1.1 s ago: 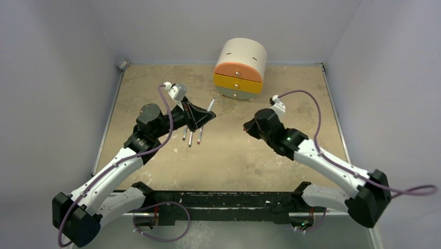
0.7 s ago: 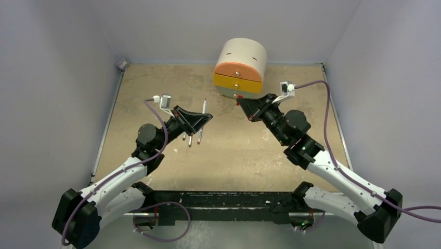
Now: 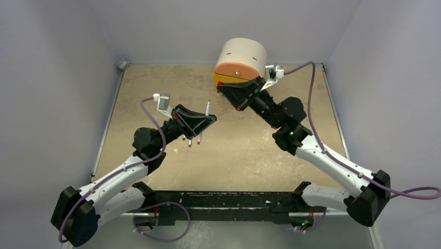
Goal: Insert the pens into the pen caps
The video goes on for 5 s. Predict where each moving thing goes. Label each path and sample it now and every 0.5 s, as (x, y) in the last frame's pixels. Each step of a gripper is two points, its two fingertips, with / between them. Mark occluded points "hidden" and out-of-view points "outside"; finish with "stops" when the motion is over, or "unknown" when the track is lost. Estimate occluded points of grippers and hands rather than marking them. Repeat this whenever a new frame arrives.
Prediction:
white pen: (207, 112) (208, 111) (208, 111) (208, 111) (208, 111) (210, 110) (212, 108) (215, 107) (217, 105) (218, 109) (209, 110)
red pen cap: (219, 87) (215, 90) (213, 92) (211, 94) (210, 97) (213, 96) (216, 95) (219, 94) (223, 93) (225, 98) (213, 99)
robot's left gripper: (216, 116)/(216, 117) (216, 115)/(216, 116) (216, 115)/(216, 116) (216, 116)/(216, 117) (215, 115)/(216, 116) (217, 112)/(218, 113) (218, 110)/(219, 112) (221, 109)/(222, 110) (224, 108)/(225, 109) (224, 113)/(225, 115) (213, 113)/(214, 114)
robot's right gripper: (220, 84)/(220, 84) (215, 87)/(215, 87) (213, 90)/(213, 89) (210, 91)/(210, 91) (210, 92)/(210, 92) (212, 95)/(212, 95) (213, 96)/(214, 96) (217, 96)/(217, 96) (219, 96)/(219, 96) (223, 99)/(223, 99) (240, 109)/(244, 107)

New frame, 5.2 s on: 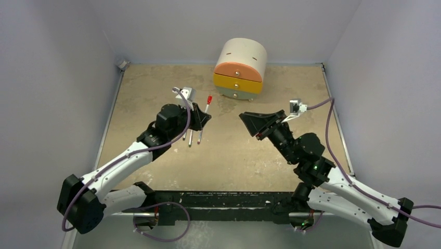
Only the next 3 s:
white pen: (206, 111) (201, 122) (198, 132) (197, 135) stops
red pen cap: (209, 100) (203, 111) (198, 121) (197, 126) stops
robot's left gripper: (208, 115)/(210, 116) (195, 128)/(197, 128) (196, 133)/(198, 133) (195, 135)/(198, 136) (196, 133)/(199, 133) (180, 99)/(192, 98) (163, 103)/(178, 100)
robot's right gripper: (240, 113)/(243, 112) (236, 122)/(239, 121) (236, 121)/(239, 121) (236, 122)/(239, 121) (237, 122)/(239, 121) (235, 126)/(237, 126) (233, 128)/(236, 128)

